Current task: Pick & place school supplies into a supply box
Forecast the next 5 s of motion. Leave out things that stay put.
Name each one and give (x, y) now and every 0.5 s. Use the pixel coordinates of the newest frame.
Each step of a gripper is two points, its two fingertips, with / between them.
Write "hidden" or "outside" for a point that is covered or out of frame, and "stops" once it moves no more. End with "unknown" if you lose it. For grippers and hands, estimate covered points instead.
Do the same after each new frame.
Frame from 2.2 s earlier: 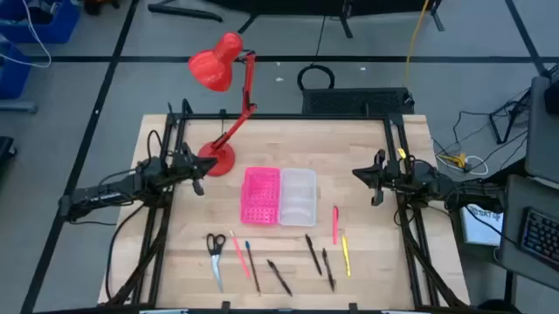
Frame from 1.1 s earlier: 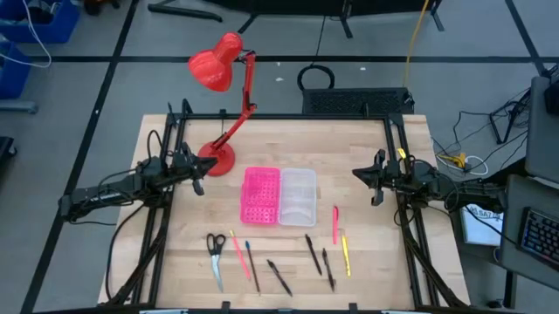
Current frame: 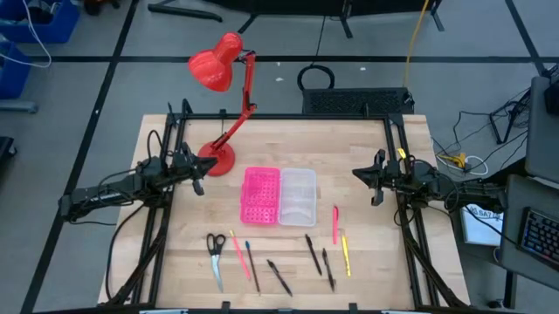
robot's left gripper: (217, 158)/(218, 161) (217, 158)/(218, 161) (217, 158)/(218, 161) (217, 158)/(218, 161) (216, 157)/(217, 159) (215, 156)/(216, 158) (211, 154)/(211, 156) (216, 172)/(218, 173) (210, 207)/(213, 208) (210, 235)/(216, 236) (210, 239)/(223, 238)

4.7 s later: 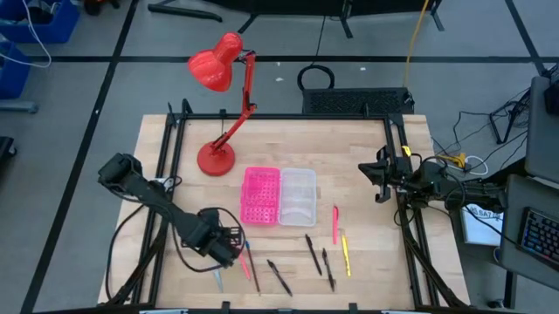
black-handled scissors: (216, 257) (216, 257) (216, 257) (214, 258) (215, 253) (230, 241) (255, 219) (284, 194) (293, 190) (293, 192) (295, 194)
robot's left gripper: (210, 237)/(222, 237) (209, 240)/(220, 239) (209, 241)/(218, 241) (218, 240)/(221, 241) (215, 237)/(218, 238) (228, 225)/(231, 226) (274, 196)/(276, 197) (291, 178)/(294, 179) (299, 178)/(302, 179) (293, 177)/(298, 178) (297, 174)/(303, 178)

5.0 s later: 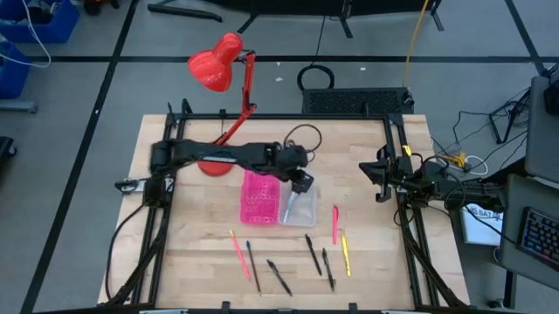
robot's left gripper: (297, 174)/(303, 178) (251, 164)/(252, 165) (240, 172)/(240, 172) (243, 187)/(243, 187) (231, 193)/(231, 193) (220, 192)/(220, 192) (221, 187)/(221, 189) (220, 183)/(220, 184) stops
robot's right gripper: (358, 165)/(358, 165) (357, 166)/(357, 166) (354, 168)/(354, 168) (354, 161)/(354, 161) (353, 161)/(353, 161) (353, 160)/(353, 160) (353, 160)/(353, 160) (353, 161)/(353, 161) (342, 162)/(342, 162) (334, 209)/(334, 209) (337, 222)/(338, 221)

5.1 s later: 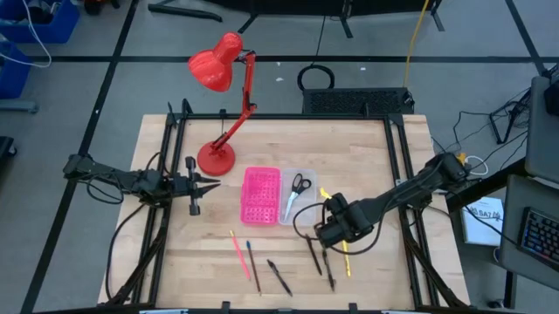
pink pen: hidden hidden (335, 224) (332, 218) (326, 206) (310, 196) (298, 193) stops
robot's right gripper: (335, 221)/(339, 219) (335, 225)/(344, 223) (334, 228)/(341, 226) (342, 224)/(344, 224) (335, 211)/(336, 211) (303, 189)/(304, 189) (292, 192)/(293, 192) (294, 195)/(295, 195) (295, 193)/(297, 193) (296, 186)/(300, 185) (322, 162)/(324, 161)

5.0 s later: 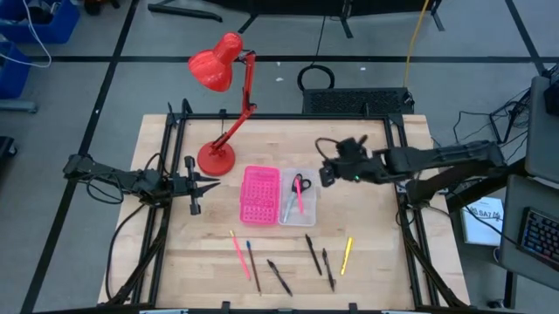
yellow pen: (347, 256) (347, 256) (347, 256) (347, 256) hidden (347, 256) (347, 255) (344, 247) (336, 217) (308, 199) (292, 198)
robot's right gripper: (322, 162)/(324, 161) (340, 202)/(341, 202) (338, 202)/(338, 202) (335, 222)/(335, 222) (348, 255)/(341, 252) (348, 255)/(340, 253) (348, 253)/(346, 253) (347, 244)/(346, 244) (340, 218)/(338, 218) (307, 199)/(306, 199) (290, 199)/(289, 199)

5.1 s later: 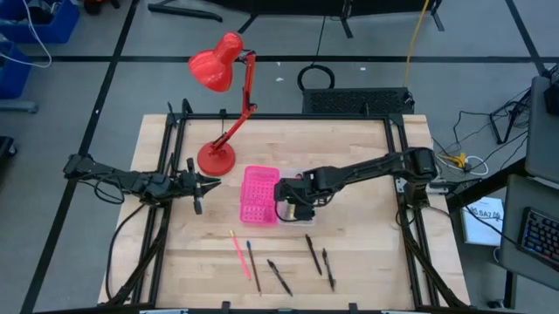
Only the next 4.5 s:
robot's left gripper: (221, 180)/(221, 183) (221, 180)/(221, 183) (221, 181)/(221, 183) (221, 181)/(221, 184) (221, 179)/(221, 182) (221, 180)/(221, 182) (225, 212)/(224, 215) (236, 237)/(234, 240) (239, 233)/(237, 235) (240, 234)/(230, 241)
robot's right gripper: (290, 200)/(289, 200) (286, 200)/(284, 200) (287, 199)/(281, 197) (292, 179)/(291, 174) (326, 195)/(327, 194) (338, 195)/(338, 195) (338, 192)/(338, 192) (333, 189)/(333, 188) stops

